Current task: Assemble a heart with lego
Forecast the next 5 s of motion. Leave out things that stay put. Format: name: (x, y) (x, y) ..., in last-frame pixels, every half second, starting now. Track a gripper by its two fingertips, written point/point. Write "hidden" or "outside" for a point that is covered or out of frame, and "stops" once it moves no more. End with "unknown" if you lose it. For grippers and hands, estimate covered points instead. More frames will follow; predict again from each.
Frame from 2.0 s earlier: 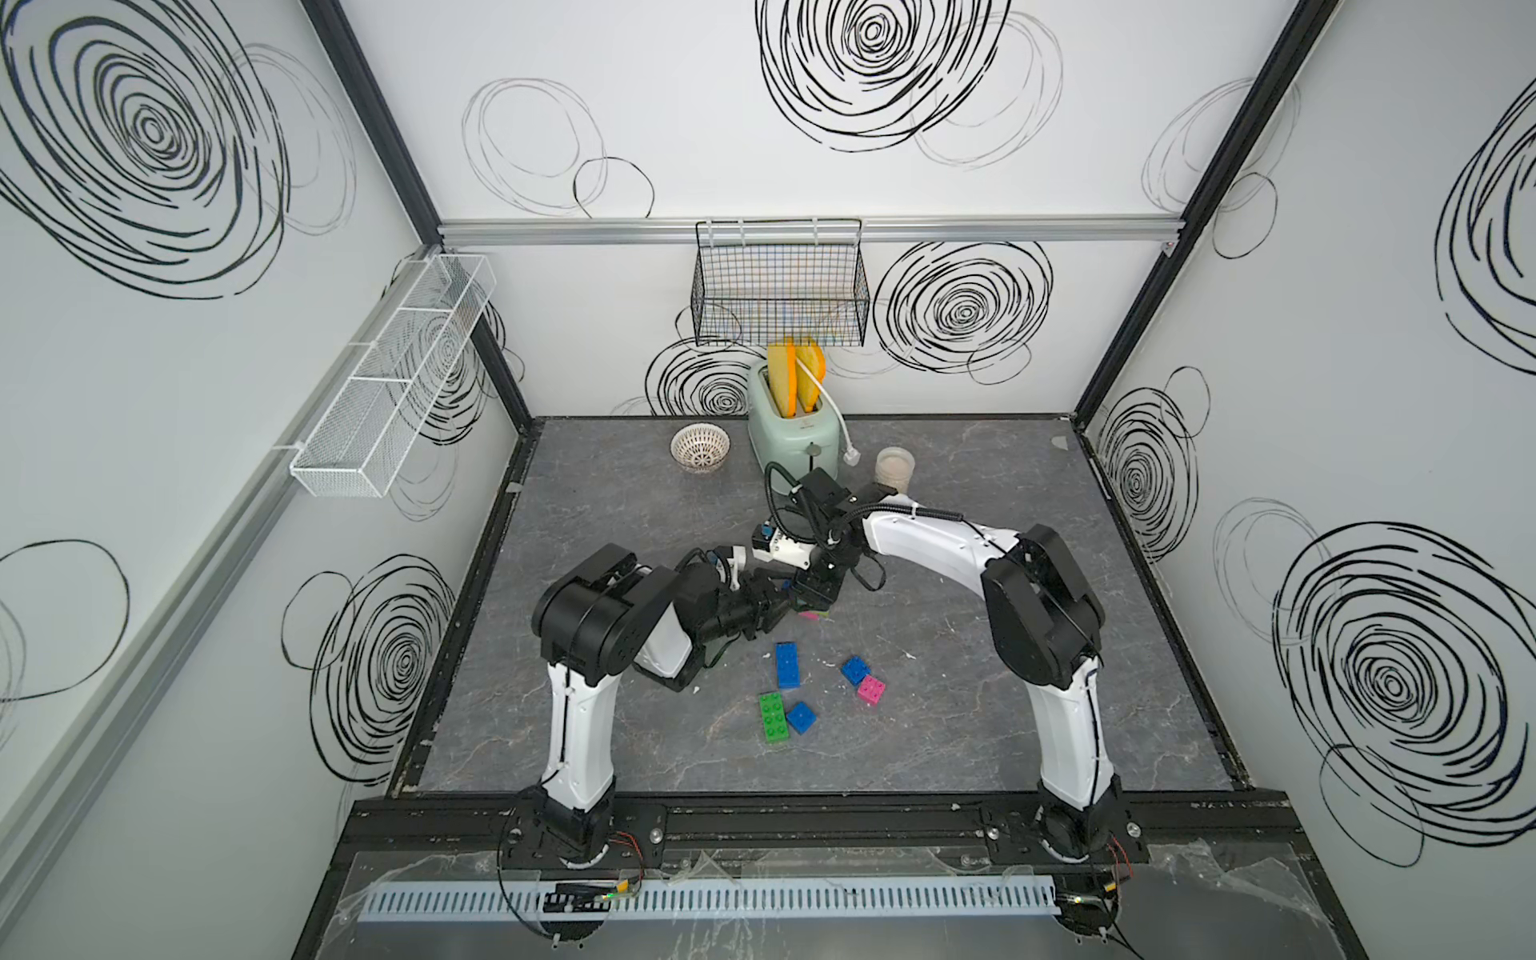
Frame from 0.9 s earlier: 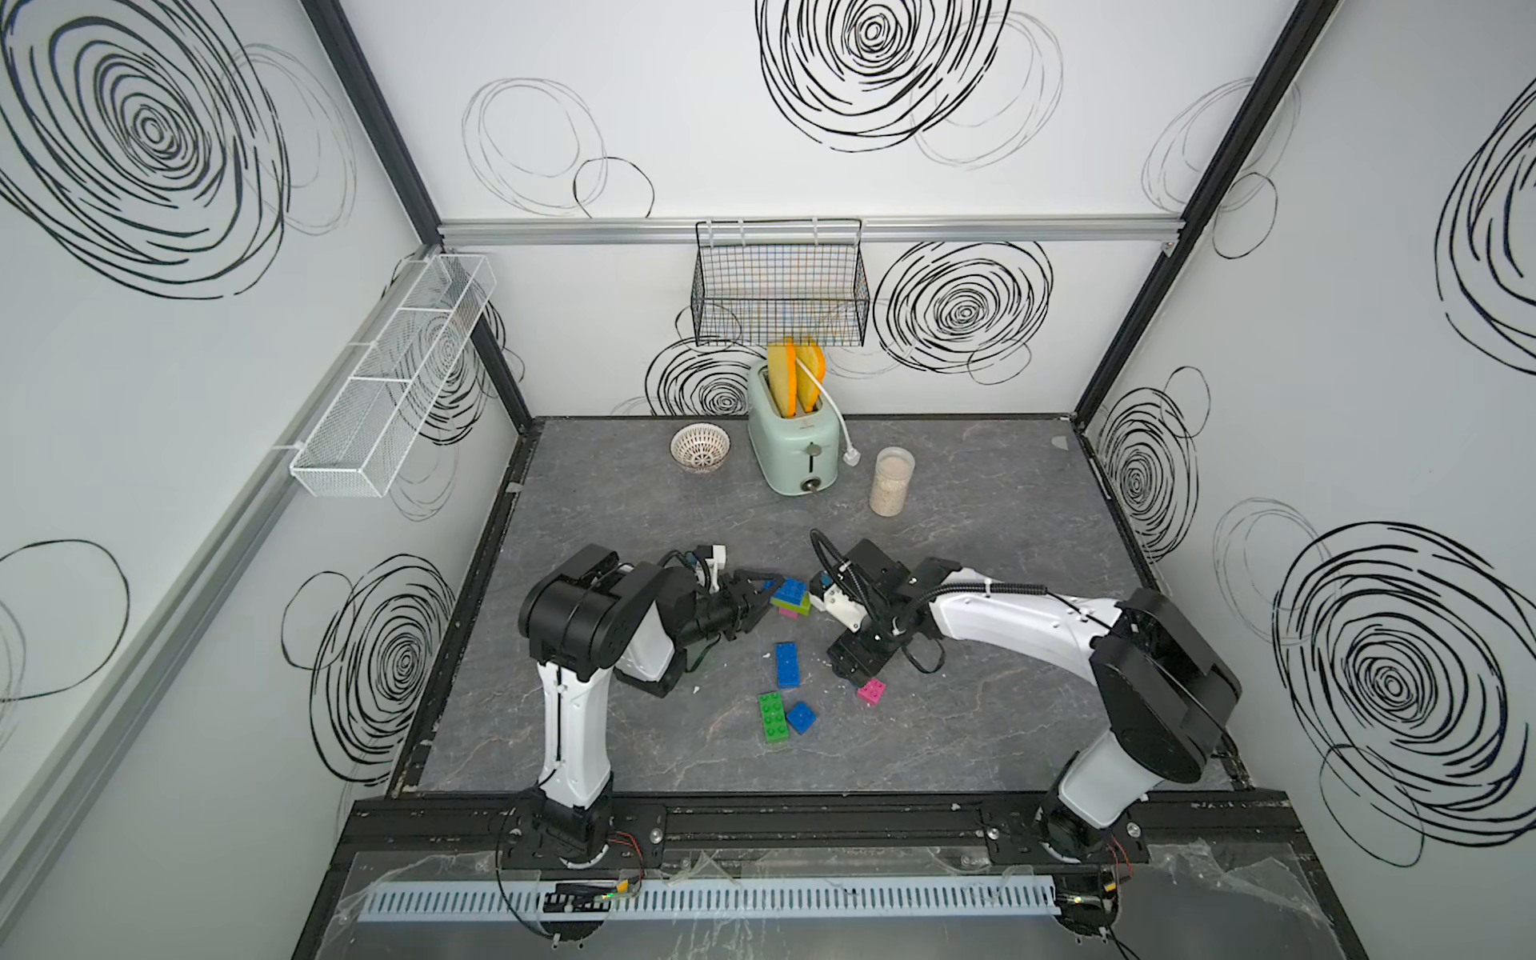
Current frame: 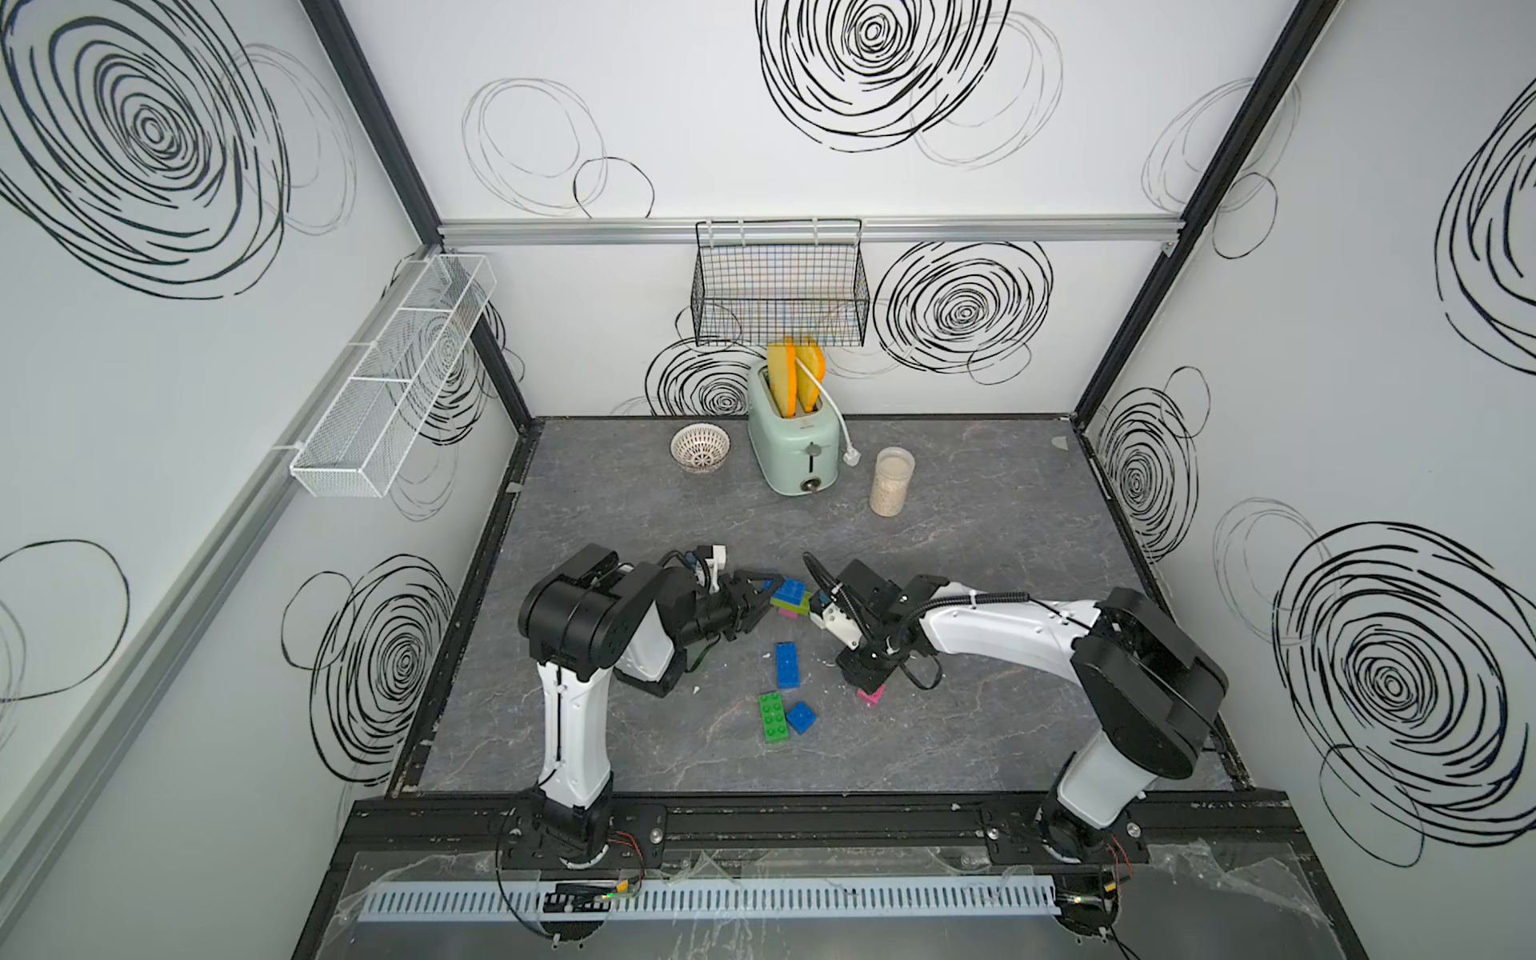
right gripper: (847, 674)/(866, 689) (852, 638)/(871, 650) (837, 620)/(858, 628) (830, 617)/(852, 624) (820, 609)/(842, 612) (816, 611)/(830, 599) stops

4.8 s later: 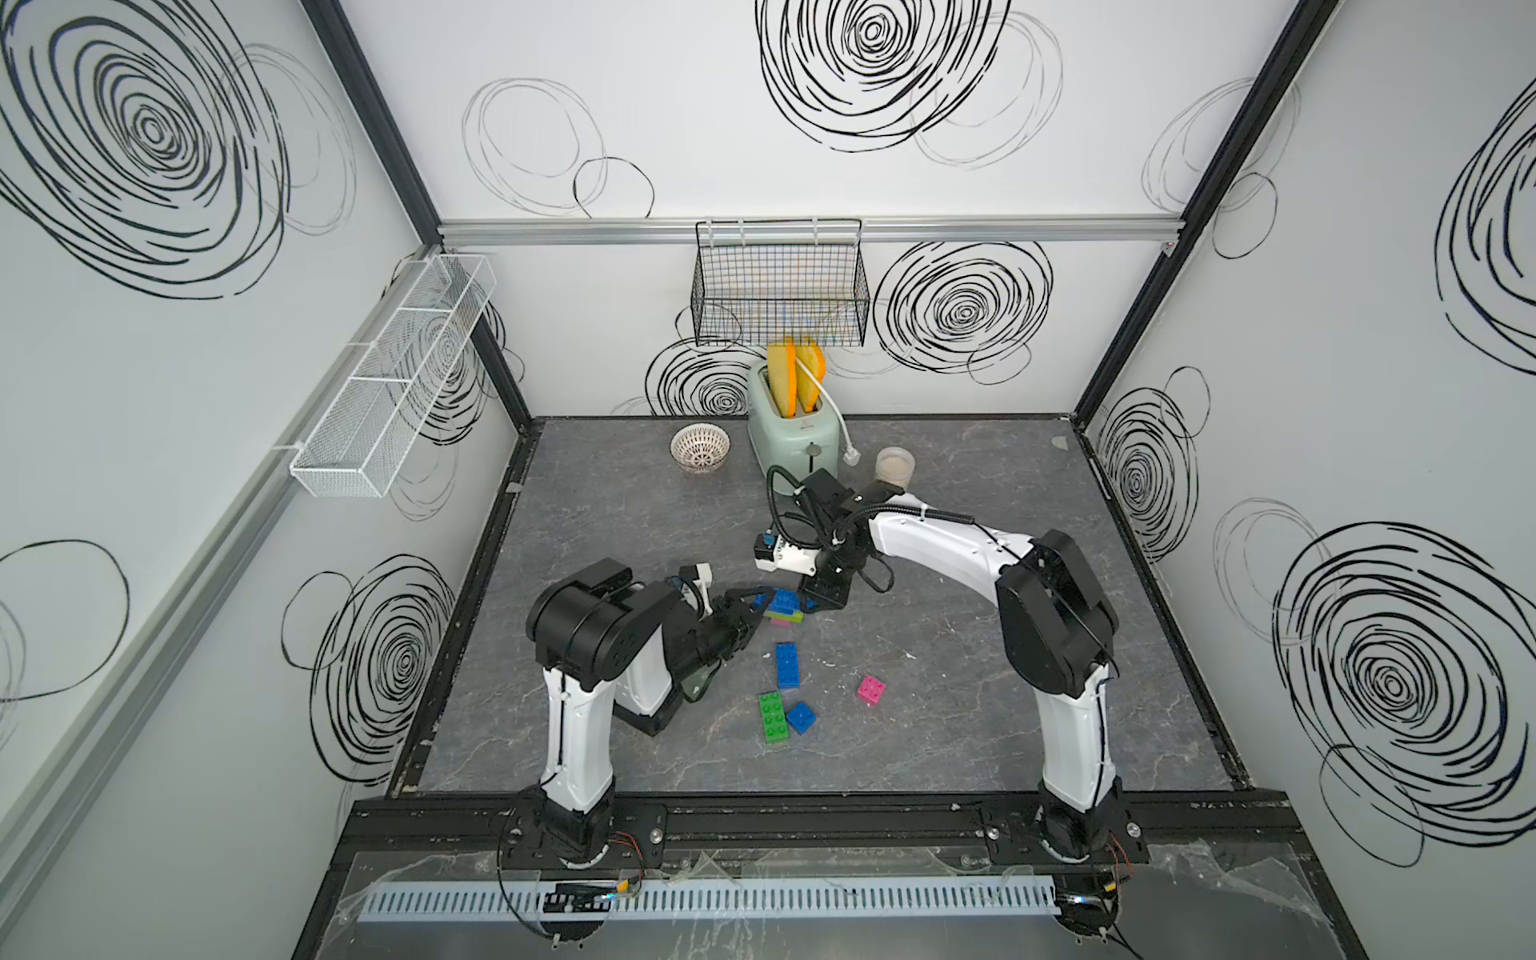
right gripper: (809, 612)/(821, 595) (807, 615)/(819, 598) (806, 615)/(818, 599) (809, 610)/(821, 593) (806, 610)/(818, 595) (804, 612)/(816, 597) (808, 583)/(838, 592) (802, 646)/(828, 667) (784, 654)/(809, 677) (773, 662)/(796, 685) (778, 665)/(798, 687)

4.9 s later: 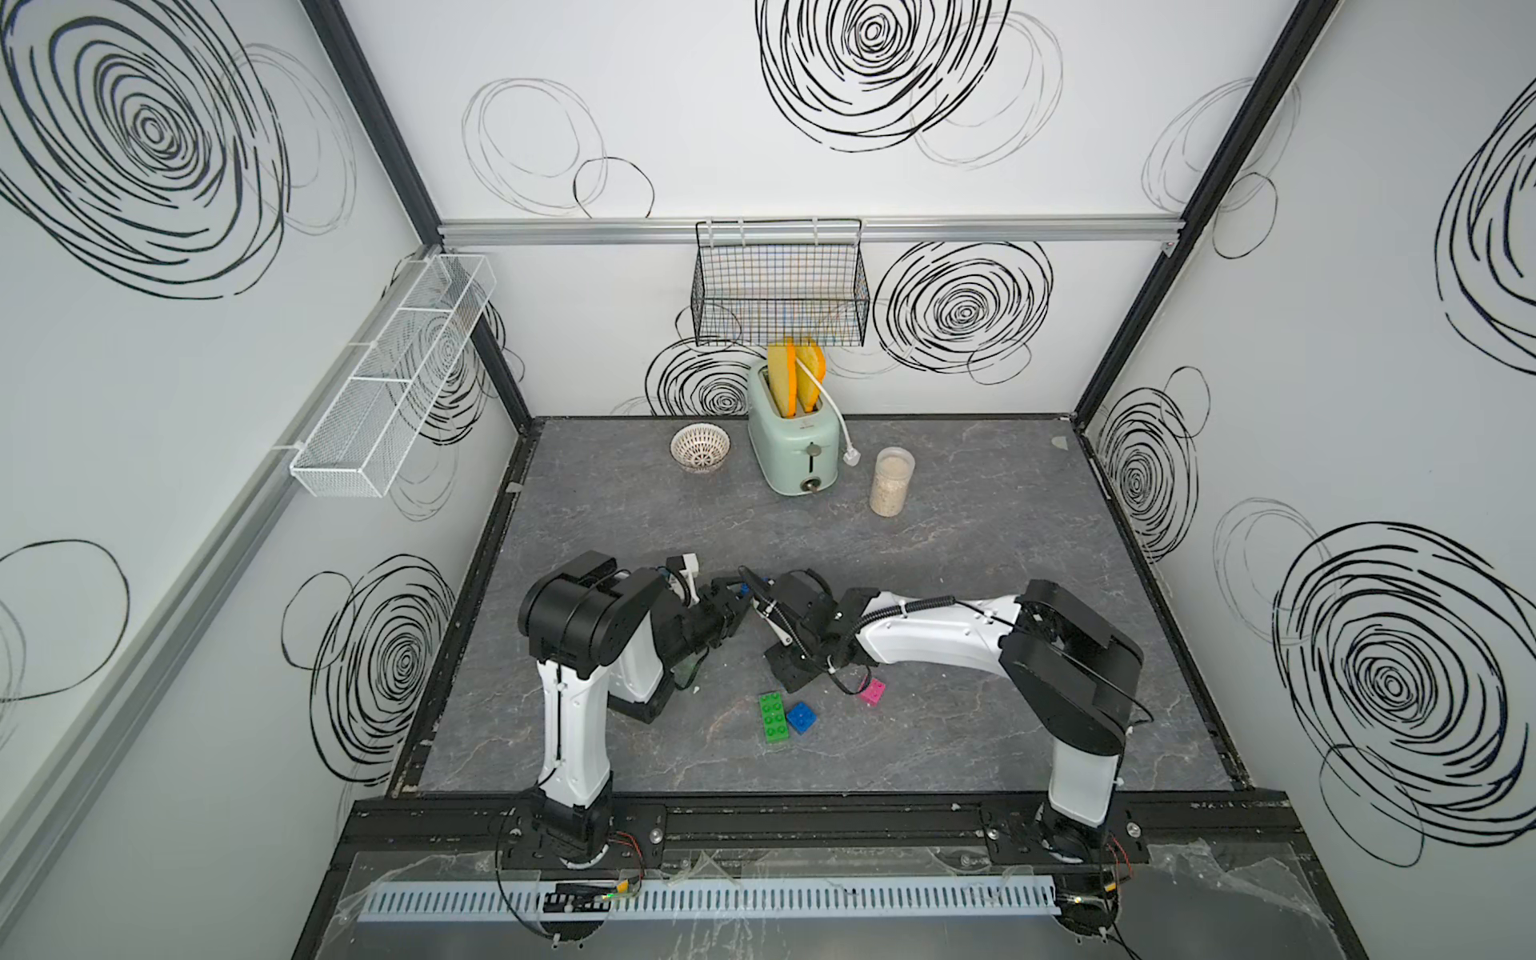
long blue lego brick: hidden hidden hidden hidden (799, 653) (799, 653) (800, 653) (808, 646) (806, 599) (784, 563) (763, 567)
right gripper: (775, 667)/(794, 689) (790, 658)/(811, 679) (794, 657)/(816, 678) (794, 659)/(816, 680) (796, 661)/(817, 683) (797, 662)/(818, 684) (798, 662)/(820, 684) (807, 657)/(830, 676) (806, 612)/(830, 625) (785, 577)/(807, 579) (765, 582)/(784, 574)

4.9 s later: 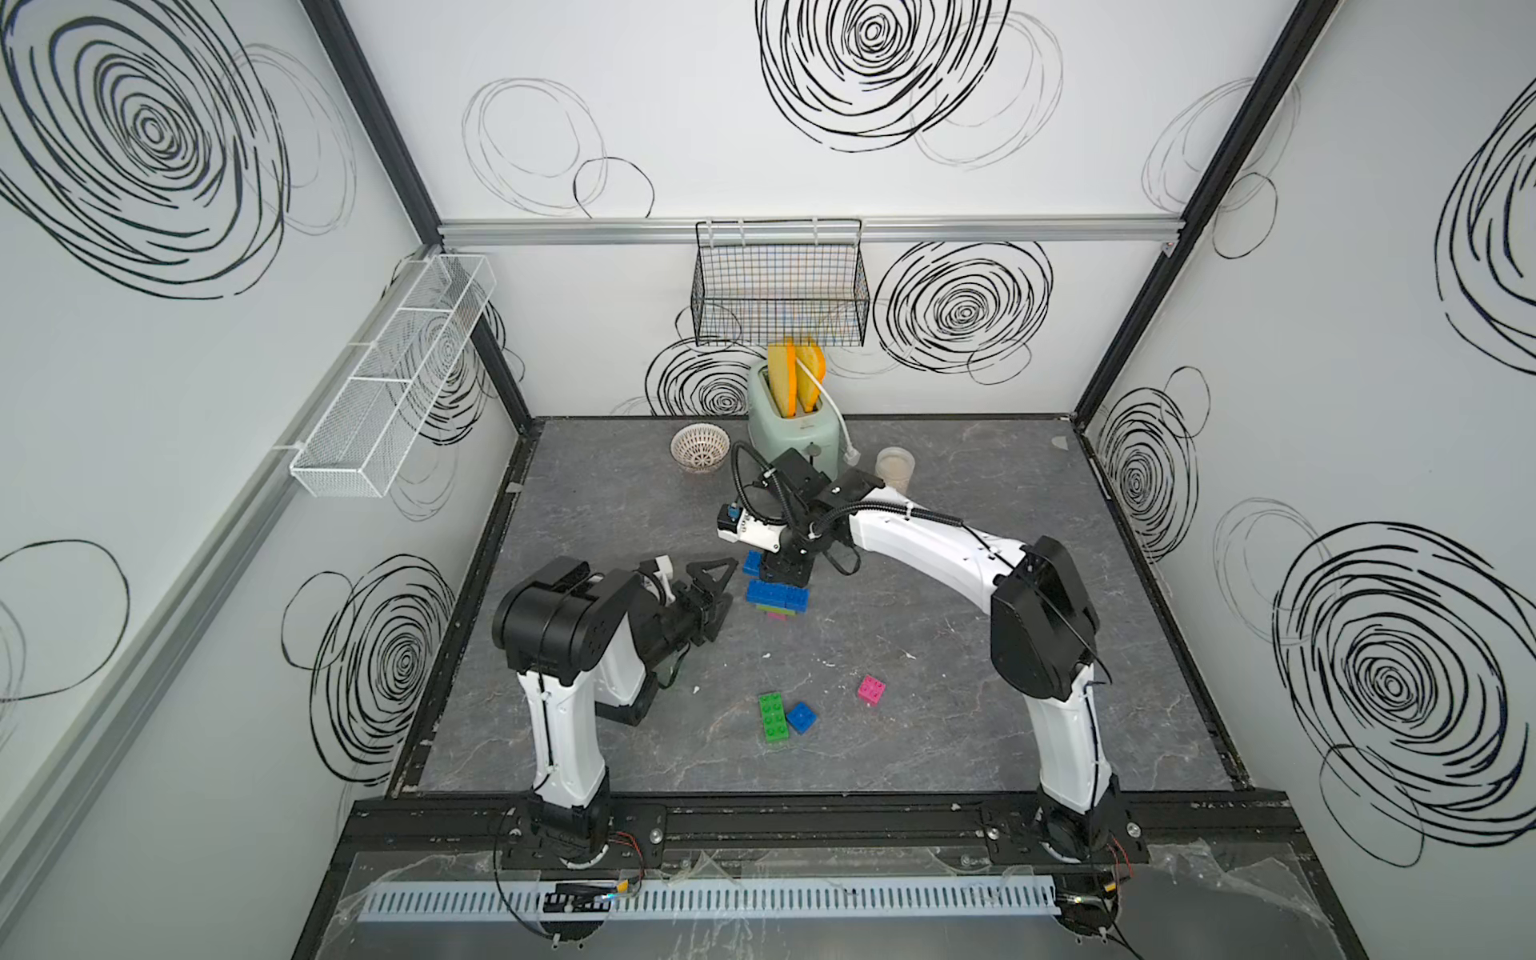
left gripper: (725, 607)/(737, 562) (728, 605)/(738, 562) (731, 603)/(739, 562) (740, 606)/(747, 566) (744, 607)/(751, 569) (744, 607)/(751, 570) (744, 607)/(751, 571) (745, 609)/(754, 571) (748, 610)/(757, 571) stops
right gripper: (766, 581)/(785, 574) (763, 586)/(783, 579) (761, 592)/(780, 585) (762, 594)/(780, 586) (763, 595)/(780, 586) (762, 598)/(779, 588) (761, 601)/(778, 592) (764, 604)/(780, 596) (766, 606)/(784, 600) (768, 608)/(789, 605) (775, 605)/(802, 610)

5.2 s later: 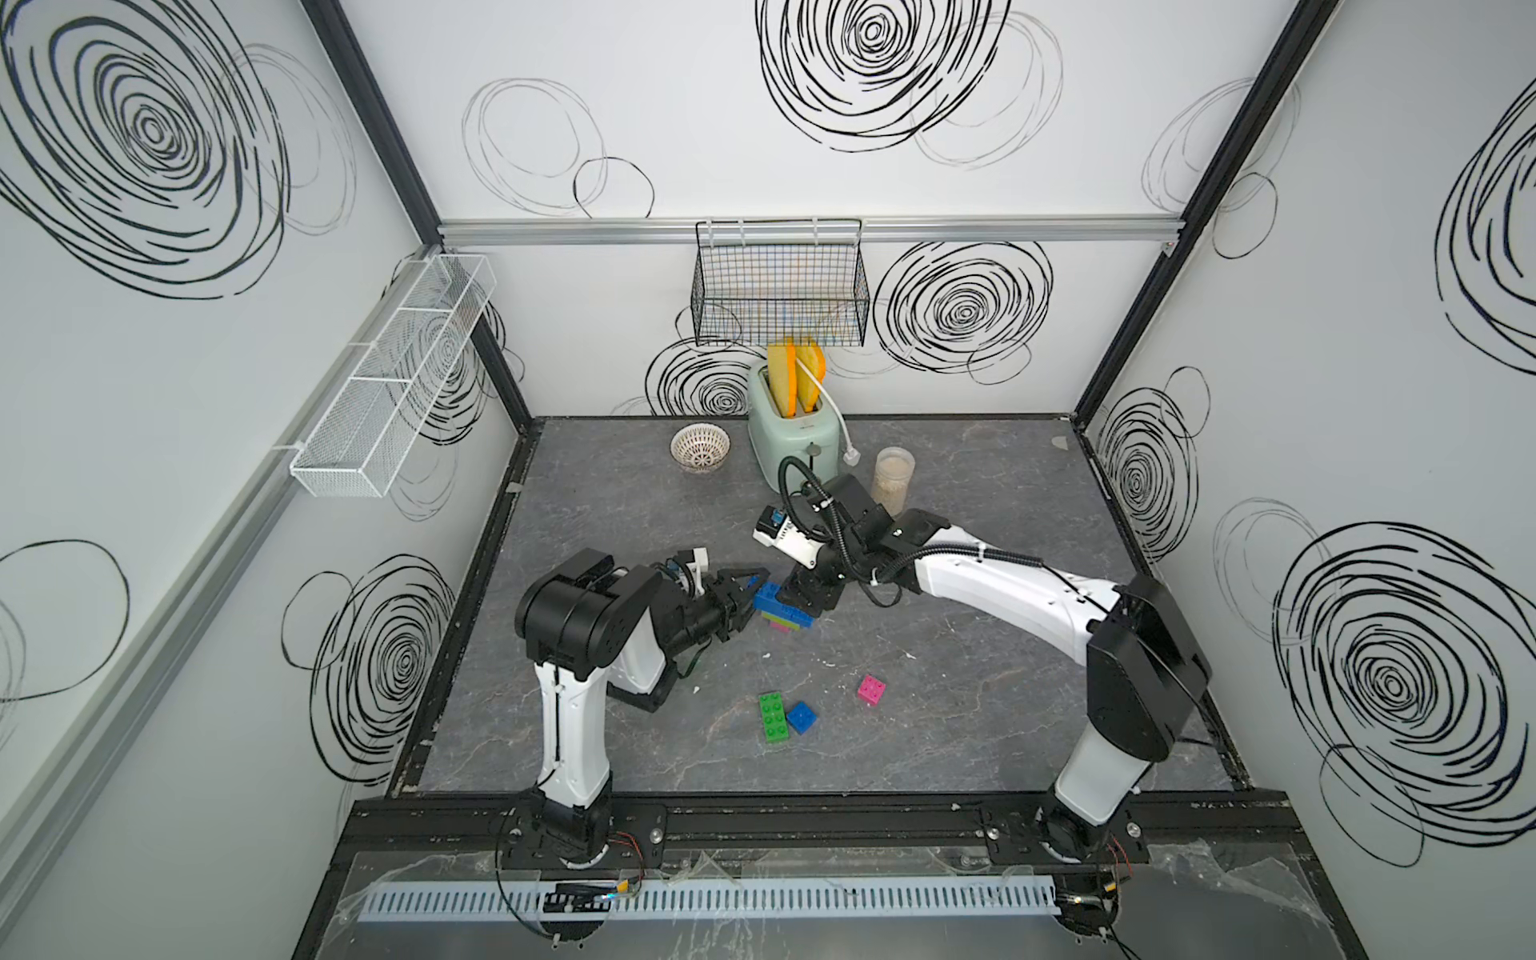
green lego brick: (773, 715) (773, 715) hidden hidden hidden hidden (821, 593) (818, 603) (817, 608) stops
right gripper: (785, 595)/(816, 612) (766, 701)/(797, 722) (756, 722)/(782, 749) (756, 717)/(782, 739) (761, 704)/(788, 722) (787, 659)/(814, 674) (813, 614)/(840, 626) (818, 615)/(844, 627) (817, 618)/(841, 628) stops

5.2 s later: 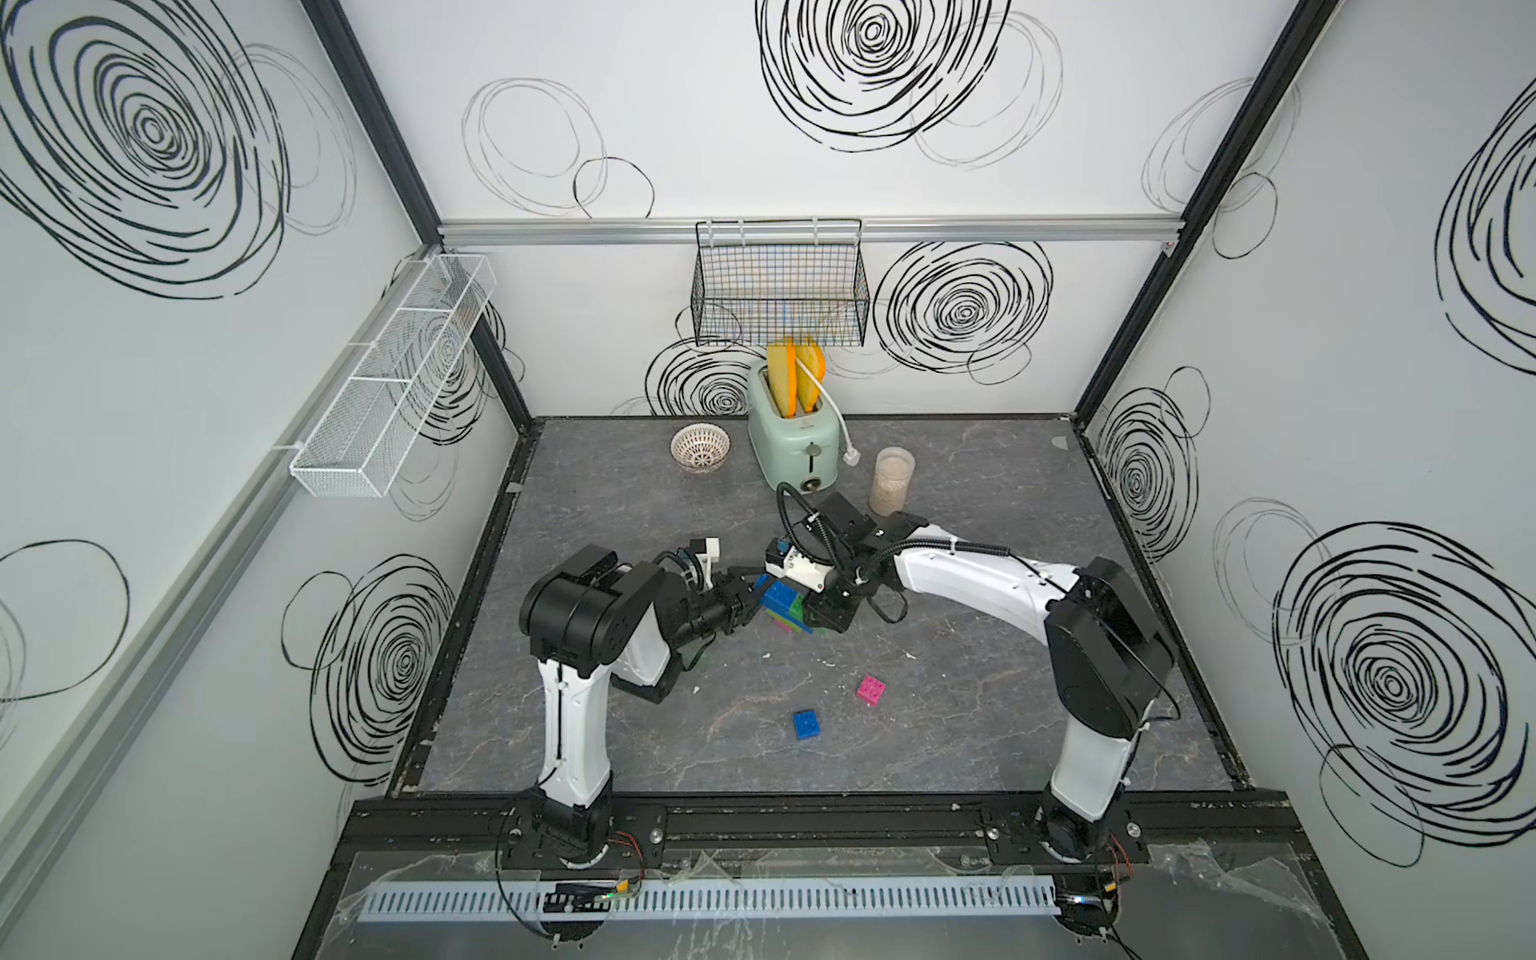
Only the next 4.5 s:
right gripper: (806, 622)/(828, 626) (801, 618)/(822, 621) (797, 617)/(820, 620) (794, 605)/(822, 616) (796, 596)/(826, 614) (810, 624)/(838, 645) (833, 668)/(860, 692) (845, 689)/(869, 715) (855, 697)/(877, 717) (857, 698)/(878, 718)

